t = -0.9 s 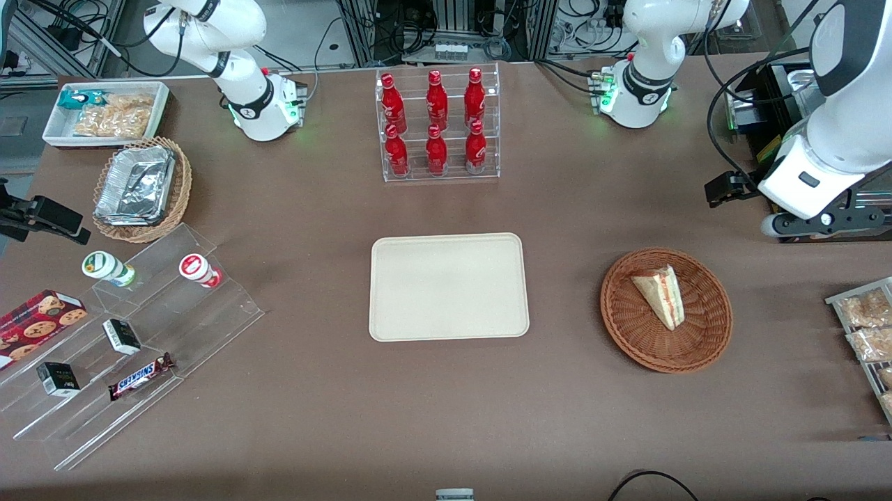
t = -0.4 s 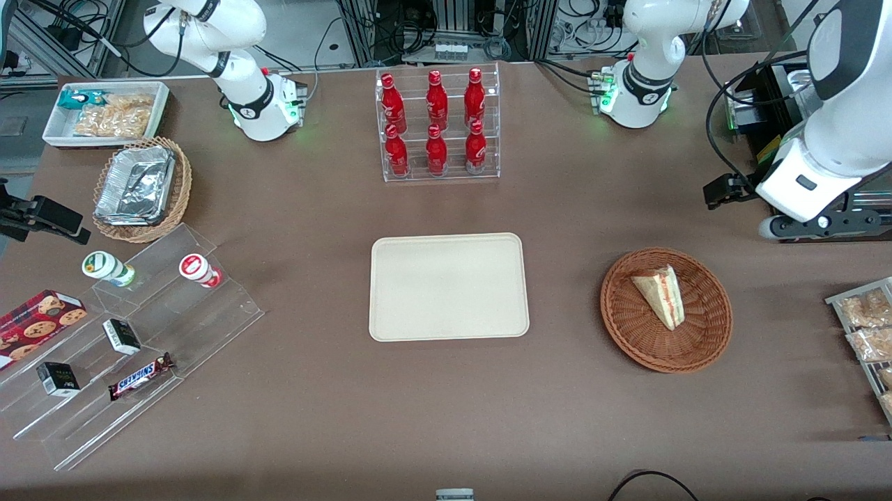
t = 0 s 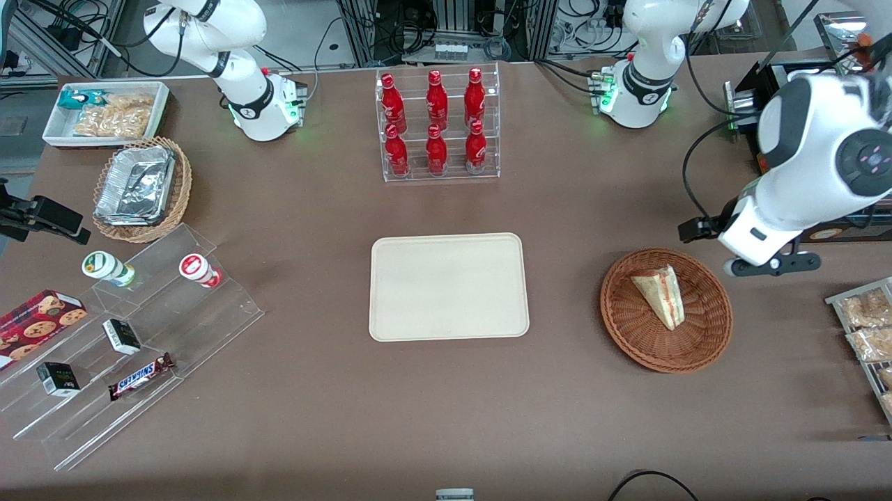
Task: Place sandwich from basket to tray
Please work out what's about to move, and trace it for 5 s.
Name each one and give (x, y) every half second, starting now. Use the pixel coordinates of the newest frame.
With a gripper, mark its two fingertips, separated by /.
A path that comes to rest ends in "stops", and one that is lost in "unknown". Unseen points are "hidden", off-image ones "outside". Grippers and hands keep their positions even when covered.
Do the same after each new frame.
triangular sandwich: (662, 295) (662, 295) (662, 295) (662, 298) (662, 302) (635, 299) (560, 281) (497, 272) (472, 276) (454, 278) (454, 278)
gripper: (688, 238)/(736, 233) (659, 264)/(698, 251) (648, 279)/(683, 264) (642, 288)/(674, 272) (649, 285)/(661, 278) (642, 282)/(648, 280) (560, 252)/(567, 252) (477, 238)/(483, 237) (452, 244)/(458, 244) (453, 260)/(460, 259) (449, 271)/(481, 267)

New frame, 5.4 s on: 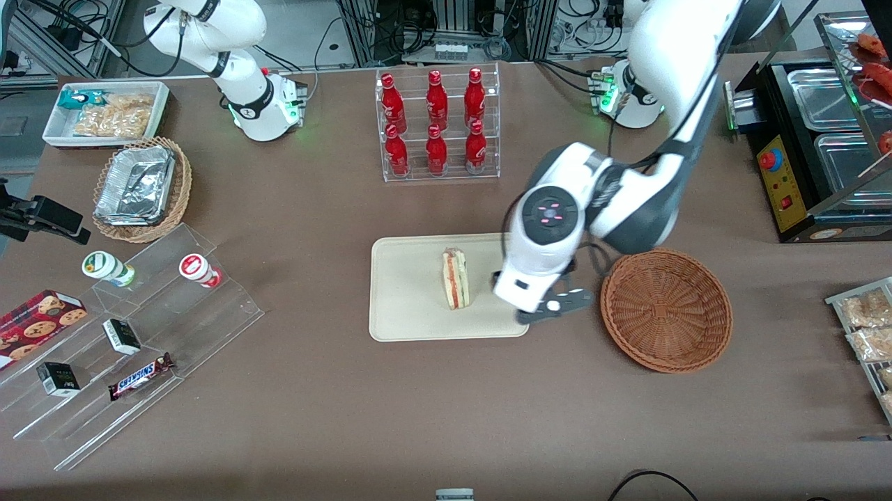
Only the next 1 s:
gripper: (509, 290)/(552, 276) (633, 278)/(683, 266) (704, 250)/(758, 237)

